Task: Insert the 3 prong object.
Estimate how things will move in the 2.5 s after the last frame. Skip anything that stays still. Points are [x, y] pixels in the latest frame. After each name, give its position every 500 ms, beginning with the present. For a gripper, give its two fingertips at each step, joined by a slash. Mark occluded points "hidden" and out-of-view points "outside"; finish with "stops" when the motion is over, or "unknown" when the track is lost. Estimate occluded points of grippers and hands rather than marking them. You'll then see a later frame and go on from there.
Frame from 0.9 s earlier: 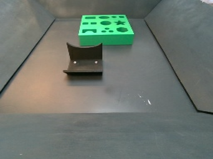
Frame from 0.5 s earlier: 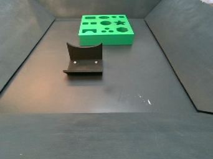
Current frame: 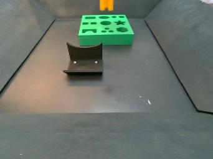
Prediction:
orange three-prong object: [107, 0] [104, 6] [107, 16] [109, 18] [110, 20] [110, 22]
robot gripper: outside [95, 4]/[112, 2] [98, 16]/[113, 14] [100, 18]/[115, 15] [101, 21]/[116, 18] [102, 24]/[116, 21]

